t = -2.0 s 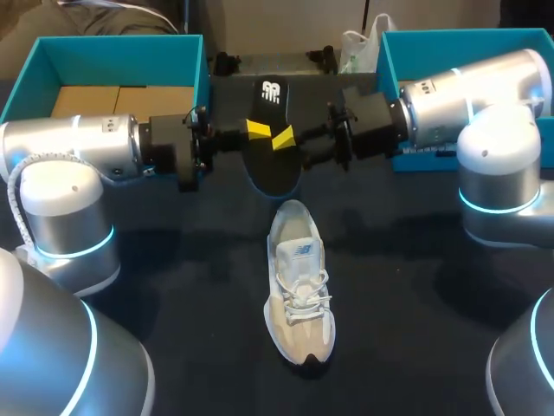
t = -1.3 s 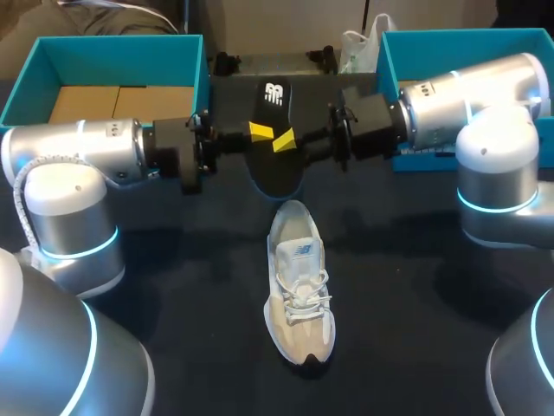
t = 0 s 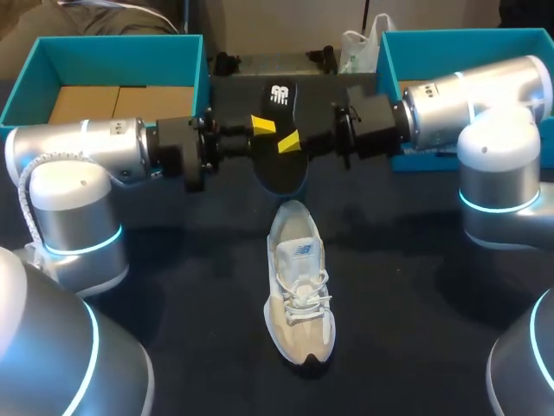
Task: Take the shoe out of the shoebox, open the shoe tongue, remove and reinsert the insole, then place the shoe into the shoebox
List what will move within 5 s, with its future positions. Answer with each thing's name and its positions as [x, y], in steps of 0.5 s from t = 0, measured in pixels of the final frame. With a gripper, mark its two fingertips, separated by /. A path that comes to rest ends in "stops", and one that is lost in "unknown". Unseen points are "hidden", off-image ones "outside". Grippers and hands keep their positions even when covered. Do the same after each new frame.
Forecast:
black insole: [280, 143] [287, 142] [294, 140] [303, 140] [312, 139] [315, 139] [316, 142] [315, 145] [310, 146] [309, 149] [308, 152]
robot's left gripper: [273, 129]/[273, 141] [255, 114]/[248, 160] [250, 118]/[241, 166] [234, 126]/[222, 175] [232, 148]/[222, 190] [234, 168]/[222, 205] [247, 194]/[239, 229] [252, 202]/[243, 237] [259, 216]/[253, 251] [260, 218]/[255, 253] [260, 221]/[257, 257]
robot's right gripper: [280, 151]/[280, 153] [292, 156]/[293, 157] [295, 155]/[295, 156] [304, 163]/[305, 164] [310, 162]/[310, 163] [314, 166]/[315, 167] [313, 169]/[314, 169] [312, 173]/[312, 173] [308, 178]/[308, 178] [308, 178]/[308, 178] [305, 182]/[305, 181]

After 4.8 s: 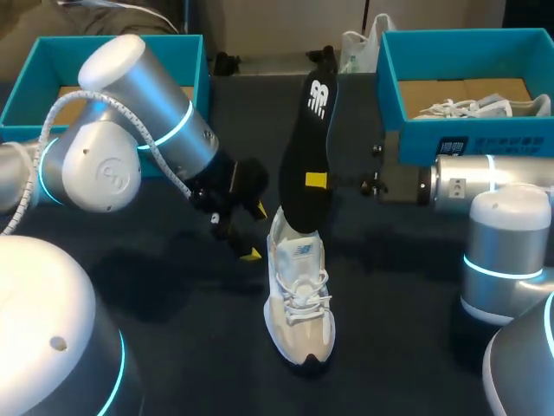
black insole: [309, 150] [306, 153] [301, 154] [297, 158] [297, 162] [297, 169] [296, 179] [297, 195] [299, 210] stops
robot's right gripper: [306, 181]/[306, 181] [304, 181]/[304, 181] [297, 181]/[297, 181] [293, 187]/[293, 187] [297, 193]/[297, 193] [294, 198]/[294, 197] [295, 208]/[295, 208] [296, 225]/[296, 225] [298, 244]/[298, 244] [296, 242]/[296, 240] [294, 232]/[294, 229]

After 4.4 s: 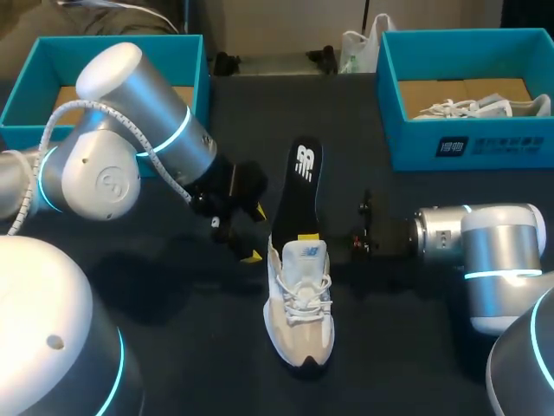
black insole: [299, 211] [296, 209] [296, 210] [297, 212] [297, 224] [298, 236] [298, 239] [297, 240] [297, 240] [297, 242] [298, 245]
robot's right gripper: [298, 243]/[298, 242] [295, 234]/[295, 231] [285, 218]/[285, 215] [283, 208]/[283, 208] [285, 225]/[285, 225] [285, 237]/[285, 237] [286, 242]/[286, 242] [284, 234]/[285, 233] [284, 230]/[284, 228] [283, 220]/[284, 217] [287, 212]/[287, 212]

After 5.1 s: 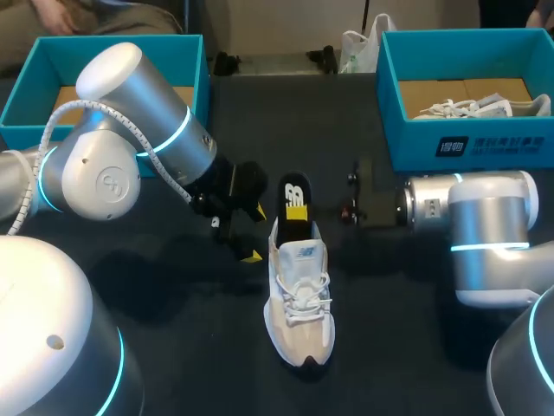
black insole: [298, 246] [298, 255] [298, 263] [299, 273] [299, 280] [299, 279] [300, 279] [300, 285] stops
robot's left gripper: [260, 222]/[257, 258] [260, 222]/[257, 258] [260, 222]/[257, 258] [260, 222]/[257, 258] [260, 222]/[257, 258] [260, 222]/[257, 258] [260, 222]/[257, 258] [260, 222]/[257, 258] [260, 222]/[257, 258] [257, 220]/[254, 256] [248, 215]/[246, 250]
robot's right gripper: [287, 215]/[287, 215] [287, 236]/[287, 236] [281, 238]/[283, 237] [283, 225]/[283, 225] [285, 242]/[285, 242] [279, 237]/[283, 235] [284, 231]/[285, 230] [283, 244]/[284, 244] [281, 236]/[287, 234] [286, 230]/[294, 227] [298, 224]/[310, 223]

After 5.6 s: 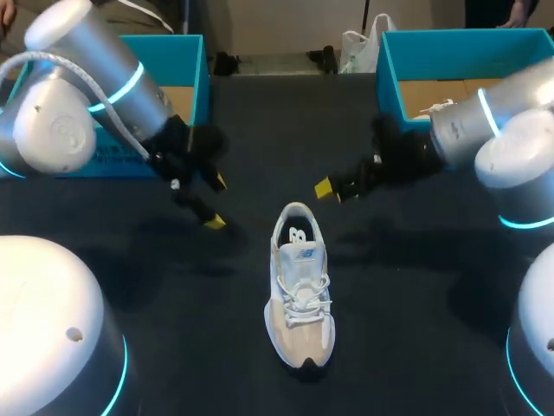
robot's left gripper: [221, 192]/[220, 224] [186, 157]/[175, 185] [143, 110]/[118, 136] [142, 105]/[116, 128] [117, 89]/[84, 112] stops
robot's right gripper: [318, 195]/[338, 197] [321, 176]/[343, 178] [312, 167]/[313, 167] [312, 173]/[312, 173] [295, 208]/[295, 208] [295, 211]/[295, 211] [297, 231]/[297, 231] [311, 249]/[311, 249] [314, 261]/[314, 261] [312, 254]/[312, 254] [309, 263]/[309, 263]

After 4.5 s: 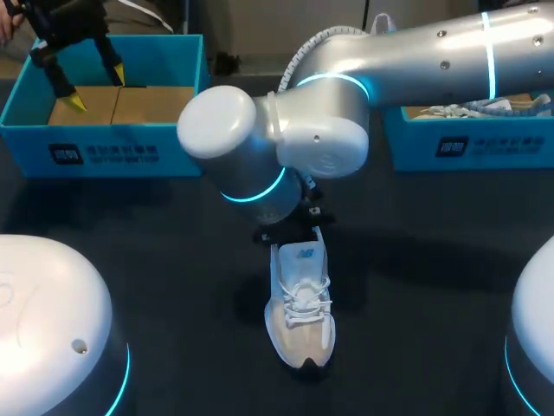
robot's right gripper: [312, 254]/[312, 254] [309, 263]/[309, 263] [293, 248]/[293, 248] [295, 253]/[295, 253] [301, 249]/[301, 249] [285, 255]/[315, 251] [274, 258]/[321, 253] [275, 262]/[324, 257] [272, 281]/[324, 278] [277, 295]/[323, 291] [294, 289]/[305, 288]

